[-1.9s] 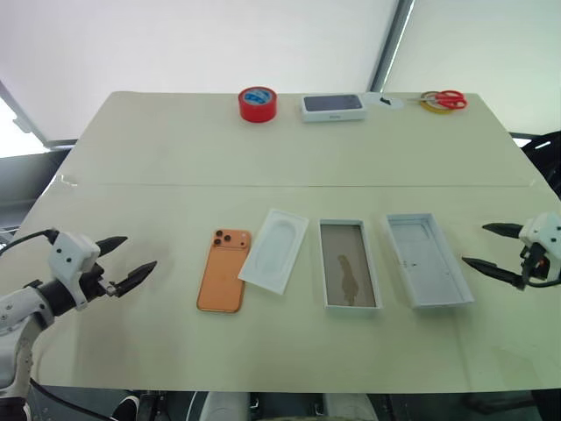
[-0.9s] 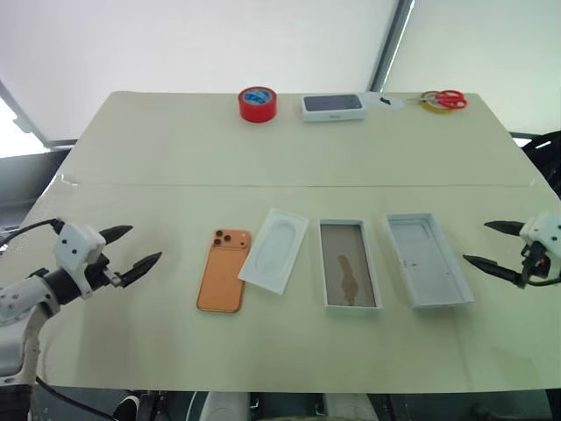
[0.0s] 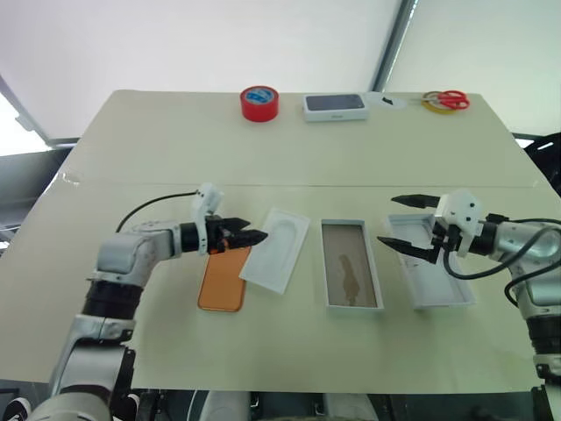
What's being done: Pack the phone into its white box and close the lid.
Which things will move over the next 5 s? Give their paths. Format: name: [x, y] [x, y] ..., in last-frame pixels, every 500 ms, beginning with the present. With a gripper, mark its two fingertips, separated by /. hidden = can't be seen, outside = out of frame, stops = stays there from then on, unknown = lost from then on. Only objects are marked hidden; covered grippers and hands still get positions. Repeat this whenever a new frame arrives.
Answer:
white tray insert: [274, 251] [274, 251] [280, 252] [281, 255] [281, 250] [276, 225] [284, 220] [303, 204] [316, 219] [327, 232] [324, 232]
white box base: [350, 265] [350, 265] [350, 265] [351, 265] [352, 265] [350, 263] [342, 250] [324, 234] stops
left gripper: [251, 223]/[268, 235] [280, 228]/[272, 232] [284, 234]/[274, 237] [281, 235]/[273, 238] [276, 228]/[270, 231] [265, 206]/[262, 208] [271, 203]/[267, 206] [288, 187]/[284, 191] [301, 196]/[297, 202] [316, 201]/[308, 210] [266, 198]/[273, 212]
right gripper: [390, 199]/[376, 237] [379, 203]/[366, 243] [380, 201]/[366, 241] [380, 200]/[366, 240] [373, 212]/[362, 255] [348, 277]/[351, 318] [339, 290]/[339, 295] [325, 262]/[324, 272] [353, 238]/[350, 257] [375, 219]/[370, 246] [347, 220]/[344, 234]

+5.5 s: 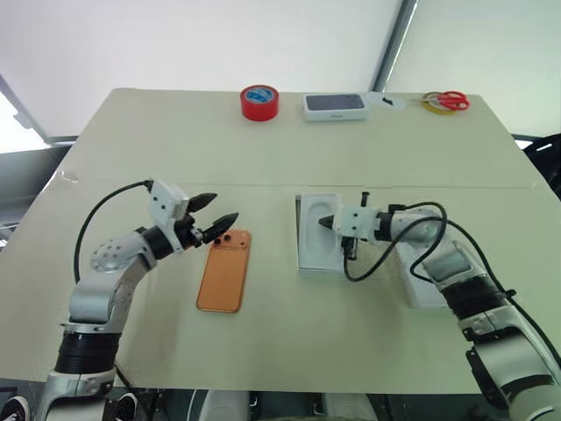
orange phone: [224, 270] [224, 270] [224, 270] [224, 270] [226, 269] [235, 266] [243, 259] stops
left gripper: [217, 195]/[239, 213] [206, 216]/[225, 231] [192, 242]/[208, 252] [188, 261]/[202, 265] [206, 263]/[219, 264] [219, 262]/[233, 259] [231, 256]/[244, 250] [228, 259]/[241, 254] [224, 259]/[236, 255] [248, 252]/[261, 247] [249, 252]/[259, 248]
right gripper: [318, 220]/[318, 223] [294, 227]/[295, 230] [269, 229]/[269, 231] [250, 261]/[250, 264] [251, 264]/[252, 267] [257, 258]/[257, 261] [263, 251]/[264, 254] stops

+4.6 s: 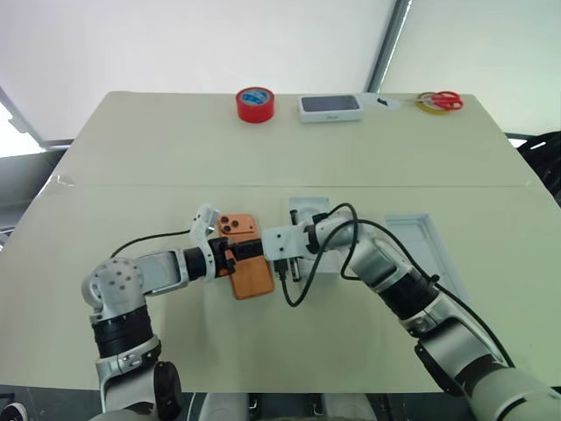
white tray insert: [315, 233] [315, 233] [315, 233] [315, 233] [314, 233] [312, 233] [308, 234] [288, 235] [288, 235] [288, 235] hidden
orange phone: [245, 256] [242, 261] [243, 261] [239, 255] [239, 248] [242, 243] [246, 230] [268, 216] [278, 223] [288, 232] [288, 235]
white box base: [315, 236] [315, 236] [315, 236] [315, 236] [314, 235] [312, 235] [308, 236] [289, 238] stops
left gripper: [254, 251]/[267, 246] [247, 252]/[257, 248] [243, 258]/[250, 253] [240, 253]/[245, 249] [241, 245]/[246, 242] [244, 241]/[249, 237] [248, 229]/[252, 225] [270, 215]/[275, 212] [279, 223]/[284, 220] [289, 225]/[300, 222] [274, 223]/[284, 220]
right gripper: [261, 251]/[262, 253] [260, 251]/[261, 253] [260, 251]/[261, 253] [256, 233]/[256, 240] [271, 237]/[271, 252] [294, 256]/[294, 264] [308, 271]/[308, 275] [281, 263]/[281, 283] [327, 225]/[326, 255] [332, 225]/[330, 255] [327, 224]/[324, 255]

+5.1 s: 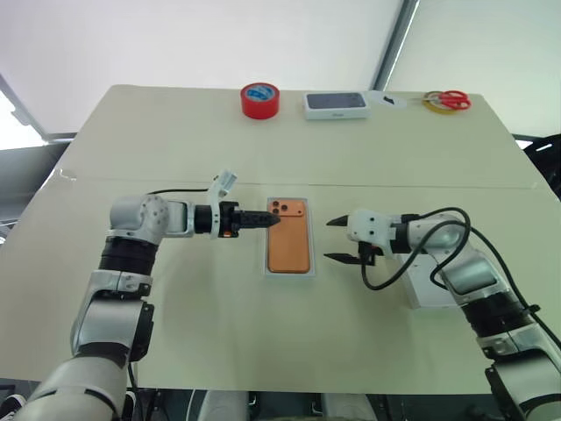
orange phone: [288, 236] [288, 236] [314, 244] [348, 257] [366, 265] stops
white box base: [289, 238] [289, 238] [315, 246] [349, 259] [367, 266] stops
white box lid with phone picture: [429, 260] [429, 260] [437, 264] [441, 263] [447, 261] [454, 258] [454, 258] [454, 258] [454, 258] [444, 251] [394, 245]
left gripper: [271, 223]/[281, 219] [245, 222]/[249, 219] [288, 240]/[290, 239] [313, 245]/[316, 245] [311, 241]/[314, 243] [249, 224]/[258, 239] [242, 234]/[251, 259] [237, 243]/[247, 275] [241, 245]/[252, 277] [243, 240]/[255, 273] [255, 239]/[264, 263]
right gripper: [326, 224]/[323, 254] [323, 227]/[323, 231] [338, 241]/[338, 245] [372, 253]/[373, 257] [396, 258]/[397, 263] [414, 218]/[405, 242] [410, 241]/[413, 254] [407, 260]/[419, 264] [404, 264]/[416, 267] [413, 260]/[417, 262] [373, 251]/[376, 254]

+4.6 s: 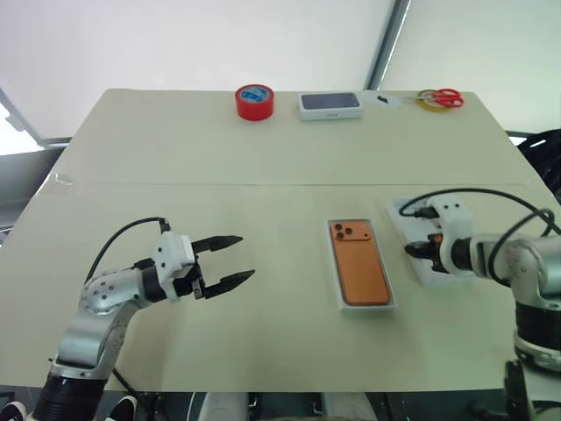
white box base: [364, 265] [364, 265] [364, 265] [364, 265] [364, 265] [364, 265] [366, 266] [368, 267] [372, 267] stops
white box lid with phone picture: [430, 241] [384, 246] [338, 251] [305, 254] [329, 254] [349, 257] [355, 260] [360, 262] [369, 263] [375, 264] [376, 265]
left gripper: [244, 238]/[256, 270] [257, 240]/[266, 261] [271, 241]/[276, 253] [288, 246]/[290, 249] [319, 238]/[320, 241] [330, 238]/[332, 241] [328, 244]/[329, 247] [325, 251]/[327, 253] [332, 260]/[333, 262] [340, 259]/[342, 261] [340, 243]/[341, 245]
right gripper: [404, 248]/[408, 251] [365, 252]/[368, 254] [326, 255]/[329, 258] [299, 257]/[302, 260] [349, 245]/[354, 248] [402, 211]/[386, 221] [398, 222]/[389, 228] [394, 232]/[393, 235] [394, 243]/[393, 245] [399, 250]/[398, 252] [398, 240]/[397, 242]

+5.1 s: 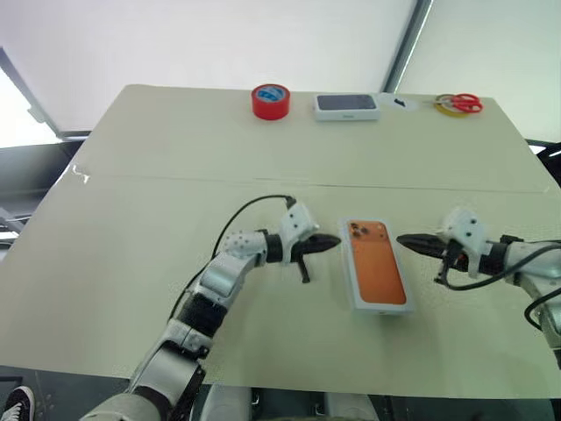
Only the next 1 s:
left gripper: [339, 239]/[341, 241] [296, 226]/[305, 242] [253, 213]/[268, 243]
right gripper: [398, 237]/[396, 239] [401, 231]/[394, 250] [404, 226]/[392, 260]

